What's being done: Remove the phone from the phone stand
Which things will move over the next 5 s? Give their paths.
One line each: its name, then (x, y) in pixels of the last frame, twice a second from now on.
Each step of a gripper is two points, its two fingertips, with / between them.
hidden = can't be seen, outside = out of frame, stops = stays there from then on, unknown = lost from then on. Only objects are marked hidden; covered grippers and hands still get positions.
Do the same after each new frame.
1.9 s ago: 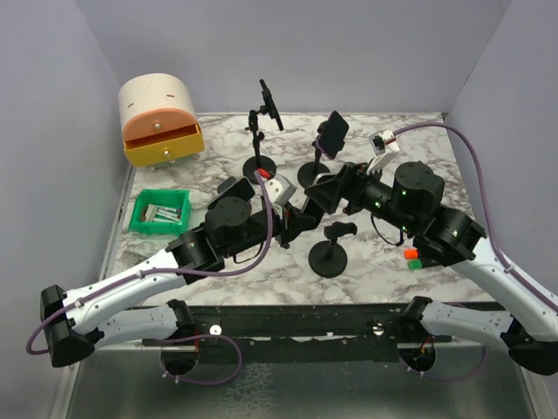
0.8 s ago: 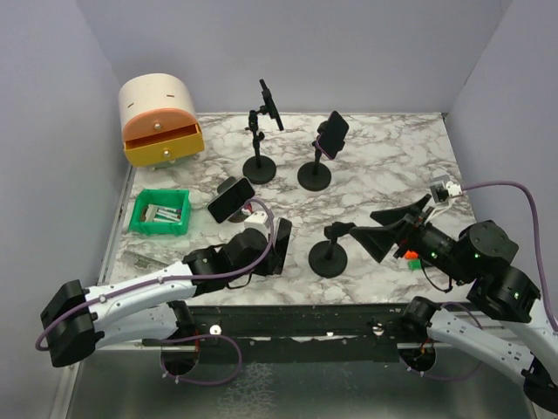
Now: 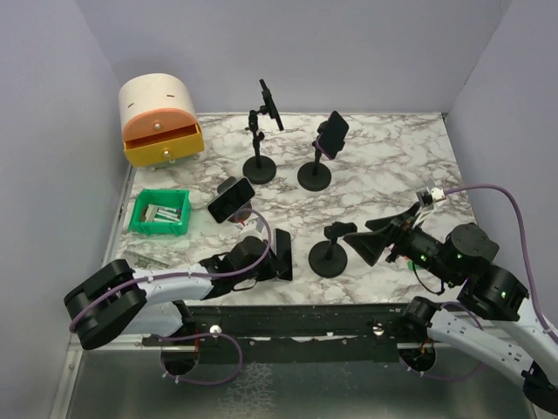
black round-base phone stand: (330, 250) (330, 250) (330, 250) (330, 250) (330, 250) (330, 250) (330, 249) (340, 226) (372, 188) (408, 179) (411, 169)
robot's left gripper: (286, 267)/(286, 267) (281, 269)/(286, 268) (275, 268)/(283, 266) (270, 258)/(282, 256) (261, 208)/(276, 213) (250, 213)/(266, 219) stops
robot's right gripper: (345, 235)/(364, 222) (346, 235)/(364, 223) (346, 235)/(365, 223) (346, 233)/(367, 223) (340, 237)/(364, 231) (351, 229)/(363, 228) (352, 228)/(354, 227) (364, 201)/(364, 201) (393, 162)/(394, 162) (438, 159)/(438, 159) (439, 151)/(439, 152)

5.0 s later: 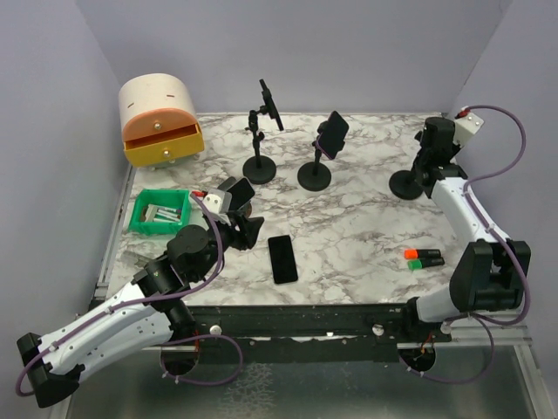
black round-base phone stand: (412, 168) (412, 156) stops
robot's left gripper: (247, 212)/(263, 218) (247, 212)/(263, 218) (247, 212)/(263, 218) (248, 212)/(264, 218) (248, 199)/(272, 202) (301, 181)/(323, 175) (315, 162)/(329, 156) (324, 153)/(336, 147) (327, 147)/(334, 144) (331, 148)/(331, 148) (331, 151)/(331, 151)
robot's right gripper: (438, 149)/(438, 149) (437, 138)/(438, 139) (425, 124)/(447, 139) (399, 98)/(424, 109) (368, 176)/(385, 179) (365, 210)/(380, 216) (366, 207)/(382, 211) (369, 204)/(388, 206) (372, 205)/(391, 207) (373, 204)/(393, 207) (378, 200)/(398, 202)

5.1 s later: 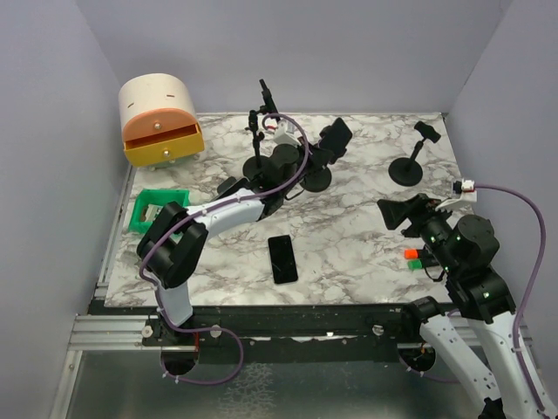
dark phone with purple edge: (335, 141) (337, 155) (341, 175) (340, 193) stops
black round-base phone stand: (320, 164) (324, 182) (328, 200) (325, 214) stops
robot's left gripper: (331, 152)/(331, 152) (332, 166)/(332, 166) (332, 187)/(332, 187) (332, 209)/(332, 209) (329, 209)/(329, 209) (329, 207)/(329, 207) (331, 208)/(332, 208) (326, 214)/(332, 215) (320, 217)/(327, 219) (306, 205)/(317, 210) (312, 203)/(326, 209)
robot's right gripper: (379, 200)/(400, 202) (380, 200)/(401, 203) (377, 199)/(393, 205) (370, 196)/(381, 208) (368, 193)/(379, 209) (365, 195)/(378, 210) (363, 196)/(379, 210) (363, 195)/(380, 208) (356, 194)/(378, 203) (348, 183)/(371, 191) (339, 168)/(363, 175)

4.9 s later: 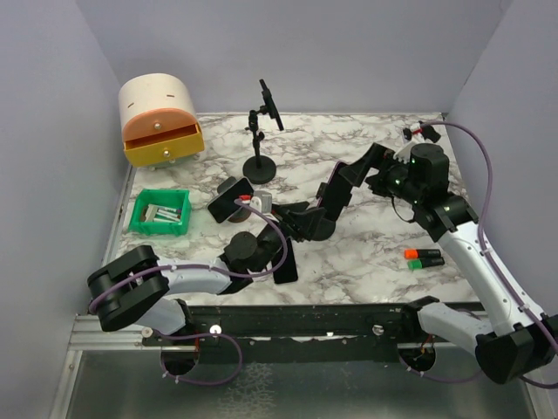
robot's left gripper: (310, 203)/(324, 208) (313, 204)/(323, 208) (319, 204)/(323, 206) (322, 205)/(326, 206) (322, 205)/(327, 207) (314, 207)/(324, 211) stops
robot's right gripper: (342, 171)/(365, 179) (333, 169)/(356, 175) (329, 168)/(347, 171) (326, 173)/(345, 174) (324, 176)/(349, 175) (327, 176)/(356, 175) (329, 175)/(358, 177) (324, 173)/(353, 178) (324, 174)/(353, 176) (325, 174)/(352, 173) (324, 174)/(348, 173)

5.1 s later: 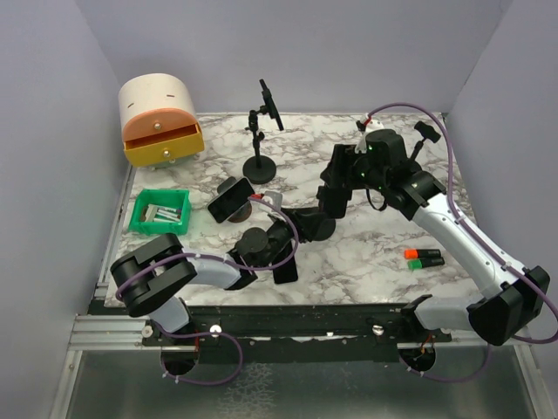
dark phone with purple edge: (337, 190) (338, 191) (338, 192) (337, 192) (337, 192) (335, 193) (331, 195) (329, 195) (335, 192) (333, 196) (325, 200)
robot's left gripper: (312, 208)/(324, 212) (305, 197)/(325, 206) (316, 199)/(330, 203) (322, 198)/(331, 201) (326, 198)/(332, 200) (325, 198)/(329, 200) (317, 199)/(321, 200) (316, 199)/(319, 200) (311, 195)/(320, 196) (305, 199)/(317, 202) (309, 207)/(321, 215)
robot's right gripper: (324, 175)/(348, 173) (326, 177)/(350, 174) (325, 177)/(348, 175) (324, 178)/(347, 175) (324, 178)/(347, 175) (324, 178)/(347, 175) (320, 179)/(343, 177) (318, 179)/(341, 178) (325, 177)/(349, 175) (324, 176)/(346, 182) (324, 177)/(339, 191)

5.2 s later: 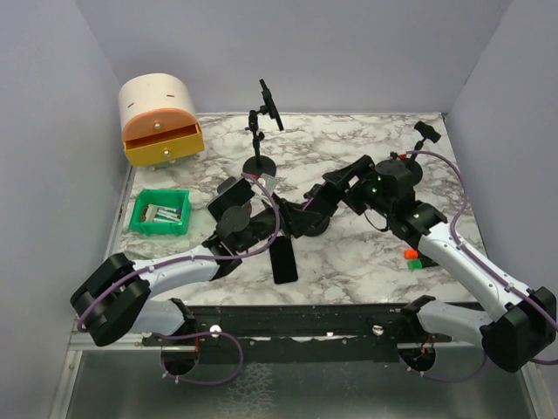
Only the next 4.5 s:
dark phone with purple edge: (322, 202) (323, 203) (328, 201) (333, 201) (338, 209) (334, 213) (331, 215) (326, 219) stops
black round-base phone stand: (316, 210) (315, 210) (316, 210) (320, 214) (327, 225) (325, 228) (322, 230) (318, 231) stops
robot's left gripper: (312, 208)/(320, 214) (318, 207)/(318, 207) (321, 205)/(321, 205) (321, 200)/(321, 200) (325, 203)/(325, 203) (319, 207)/(319, 207) (317, 209)/(317, 209) (316, 206)/(316, 209) (309, 207)/(311, 213) (304, 210)/(306, 212)
robot's right gripper: (325, 178)/(338, 194) (331, 180)/(340, 199) (336, 187)/(356, 204) (353, 190)/(380, 190) (351, 201)/(374, 189) (353, 206)/(370, 199) (346, 214)/(362, 209) (343, 222)/(349, 220) (342, 223)/(347, 221) (341, 223)/(345, 222)

